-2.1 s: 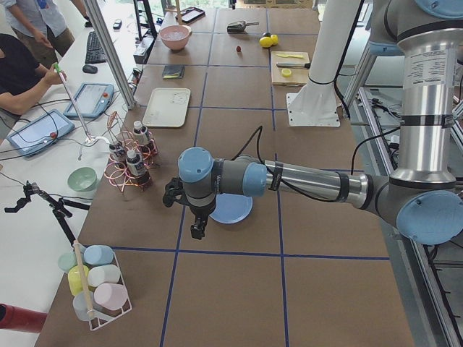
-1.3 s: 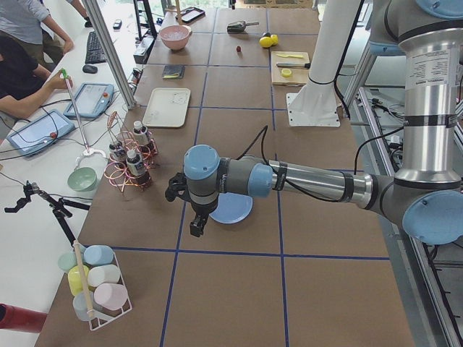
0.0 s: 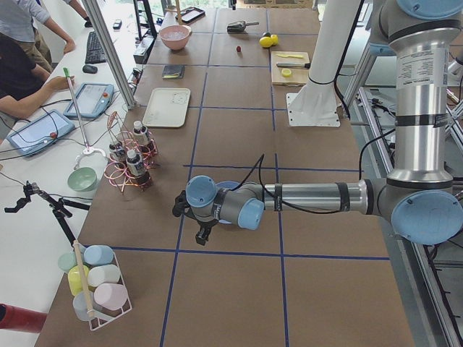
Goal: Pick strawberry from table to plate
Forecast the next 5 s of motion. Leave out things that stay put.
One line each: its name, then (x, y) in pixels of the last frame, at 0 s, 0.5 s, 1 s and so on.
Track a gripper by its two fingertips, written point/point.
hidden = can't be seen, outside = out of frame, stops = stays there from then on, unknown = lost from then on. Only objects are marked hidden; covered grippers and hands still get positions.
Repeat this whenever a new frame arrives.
blue plate: (230, 205) (230, 205) (230, 205) (229, 185) (229, 155) (230, 125) (235, 100) (236, 102) stops
robot's left gripper: (206, 238)/(216, 217) (215, 234)/(221, 215) (222, 231)/(228, 215) (227, 219)/(229, 216) (230, 190)/(230, 189) (223, 142)/(223, 141) (234, 116)/(234, 115) (238, 117)/(237, 117) (238, 118)/(238, 117) (239, 118)/(239, 117) (236, 119)/(235, 108)
robot's right gripper: (235, 12)/(233, 7) (235, 12)/(233, 7) (235, 12)/(233, 7) (235, 12)/(232, 7) (235, 12)/(232, 7) (234, 12)/(232, 7) (235, 12)/(232, 7) (234, 11)/(232, 7) (234, 11)/(232, 7) (235, 13)/(232, 9) (235, 22)/(234, 17)

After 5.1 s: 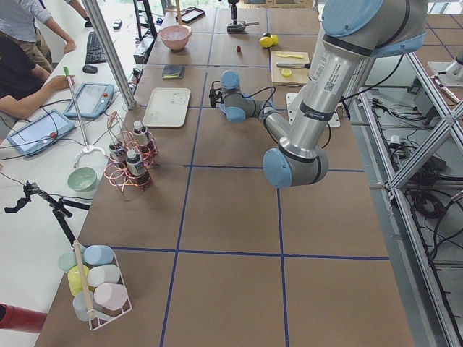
red strawberry: (239, 49) (239, 49) (239, 49) (239, 49) (238, 53) (236, 60) (233, 67) (233, 86) hidden hidden hidden
robot's left gripper: (233, 117)/(233, 106) (227, 116)/(227, 104) (226, 116)/(225, 104) (226, 117)/(225, 105) (226, 119)/(225, 106) (225, 123)/(225, 110) (221, 140)/(223, 127) stops
robot's right gripper: (235, 26)/(234, 21) (237, 44)/(236, 38) (239, 50)/(237, 44) (239, 52)/(238, 47) (238, 52)/(238, 50) (237, 53)/(236, 51) (233, 68)/(233, 67) (233, 91)/(234, 89) (235, 104)/(237, 102) (236, 107)/(237, 104) (236, 108)/(239, 103)

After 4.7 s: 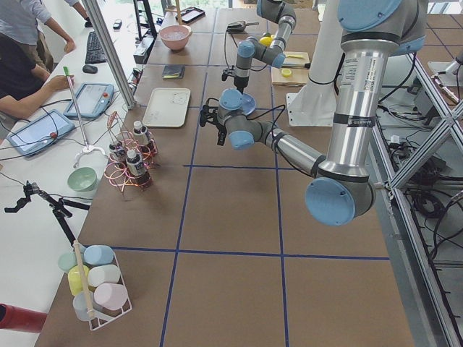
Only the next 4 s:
robot's left gripper: (220, 143)/(223, 130) (220, 143)/(223, 130) (216, 154)/(221, 141) (207, 187)/(217, 174) (199, 225)/(210, 209) (198, 239)/(210, 218) (210, 250)/(220, 226) stops
robot's right gripper: (236, 108)/(238, 105) (236, 107)/(239, 100) (231, 85)/(235, 78) (233, 50)/(233, 44) (231, 24)/(230, 18) (234, 14)/(232, 8) stops

